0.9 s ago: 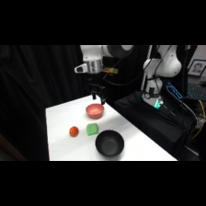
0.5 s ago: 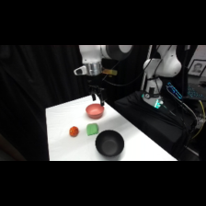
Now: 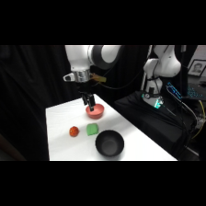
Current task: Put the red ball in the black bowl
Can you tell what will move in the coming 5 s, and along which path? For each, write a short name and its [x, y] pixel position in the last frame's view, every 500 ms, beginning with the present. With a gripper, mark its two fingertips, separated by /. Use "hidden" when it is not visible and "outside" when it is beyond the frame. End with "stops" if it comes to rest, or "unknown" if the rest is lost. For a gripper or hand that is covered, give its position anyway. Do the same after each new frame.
red spiky ball: [74, 131] [74, 131] [74, 131] [74, 131] [74, 131] [74, 131] [74, 131] [74, 131] [73, 126] [72, 119] [75, 116]
black robot gripper: [86, 105]/[92, 111] [76, 110]/[80, 117] [71, 116]/[74, 122] [71, 120]/[72, 127] [71, 125]/[72, 131] [72, 128]/[74, 134] [73, 130]/[75, 135] [74, 131]/[75, 133] [73, 126]/[74, 129] [72, 119]/[73, 121] [75, 115]/[77, 118]

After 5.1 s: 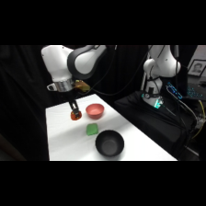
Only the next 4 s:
red spiky ball: [76, 115] [88, 117] [96, 123] [104, 130] [110, 135] [111, 138] [116, 145] stops
black robot gripper: [76, 115]/[78, 117] [87, 116]/[91, 119] [95, 122]/[99, 124] [103, 128]/[107, 130] [109, 133]/[113, 135] [110, 136]/[114, 138] [107, 135]/[118, 140] [105, 129]/[117, 135] [102, 122]/[115, 129]

